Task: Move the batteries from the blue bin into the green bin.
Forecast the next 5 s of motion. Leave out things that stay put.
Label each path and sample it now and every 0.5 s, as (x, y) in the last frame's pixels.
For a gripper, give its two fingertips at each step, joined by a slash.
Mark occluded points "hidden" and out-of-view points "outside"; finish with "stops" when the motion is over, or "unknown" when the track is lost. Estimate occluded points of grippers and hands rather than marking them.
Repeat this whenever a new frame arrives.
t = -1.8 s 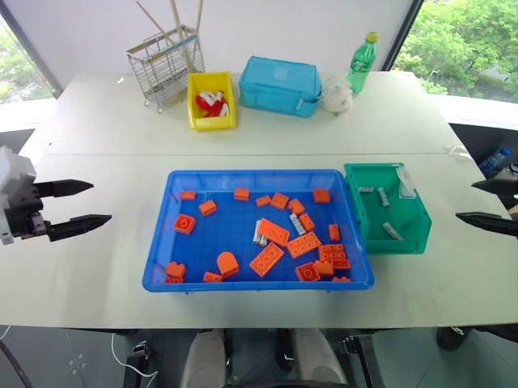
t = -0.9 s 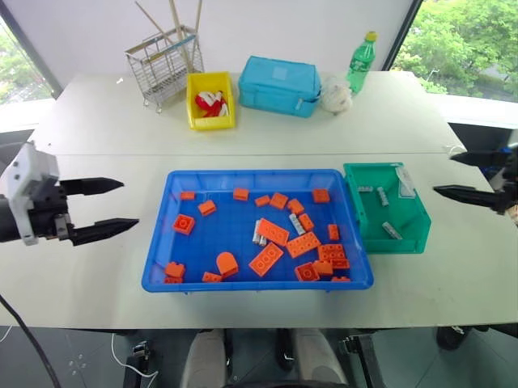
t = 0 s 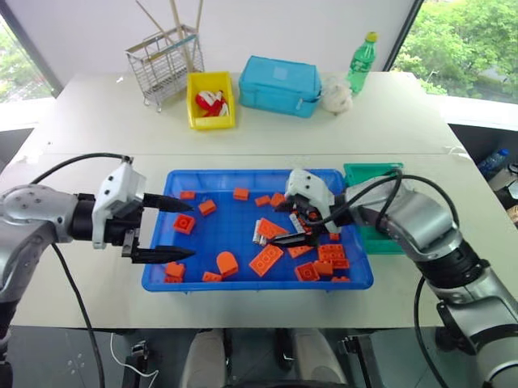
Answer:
silver battery: (258, 231) (251, 229) hidden hidden (237, 226) (251, 210) (337, 197) (385, 210) hidden hidden hidden
silver battery: (265, 234) (262, 232) (261, 231) (261, 231) (261, 231) (261, 231) (261, 231) (261, 231) (261, 231) (261, 231) (254, 227)
long orange brick: (274, 232) (278, 228) (244, 230) (200, 243) (192, 252) stops
long orange brick: (266, 259) (264, 249) stops
left gripper: (194, 209)/(196, 252) (197, 206)/(199, 249) (200, 204)/(202, 247) (195, 205)/(200, 247) (191, 203)/(196, 245) (193, 200)/(197, 242) (203, 197)/(207, 237) (210, 195)/(213, 235) (208, 195)/(211, 236) (199, 195)/(204, 235) (195, 194)/(202, 235)
right gripper: (274, 209)/(267, 241) (276, 215)/(270, 236) (240, 215)/(235, 236) (210, 211)/(205, 236) (230, 213)/(222, 237) (254, 199)/(243, 221) (341, 186)/(321, 206) (334, 180)/(317, 208) (277, 185)/(271, 217) (265, 198)/(267, 224) (255, 203)/(261, 226)

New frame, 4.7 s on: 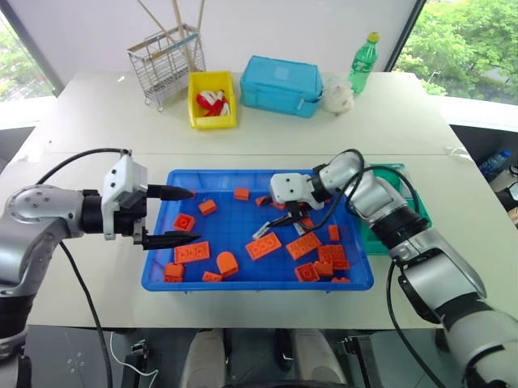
silver battery: (261, 231) (250, 224) (238, 216) (236, 217) (242, 217) (296, 219) (377, 233) (379, 234) hidden hidden hidden
silver battery: (297, 224) (297, 224) (297, 224) (297, 224) (297, 224) (297, 224) (297, 224) (297, 224) (297, 224) (292, 226) (280, 231)
left gripper: (195, 195)/(202, 235) (194, 194)/(202, 234) (194, 193)/(202, 233) (189, 193)/(199, 232) (187, 192)/(197, 233) (207, 195)/(213, 235) (234, 201)/(235, 242) (227, 199)/(230, 240) (222, 201)/(227, 242) (220, 194)/(227, 236) (224, 190)/(230, 231)
right gripper: (260, 204)/(265, 226) (252, 203)/(258, 225) (244, 202)/(250, 224) (226, 208)/(233, 230) (238, 211)/(240, 223) (302, 197)/(293, 212) (395, 182)/(372, 205) (308, 197)/(302, 226) (293, 214)/(290, 243) (298, 215)/(291, 242) (287, 227)/(285, 236)

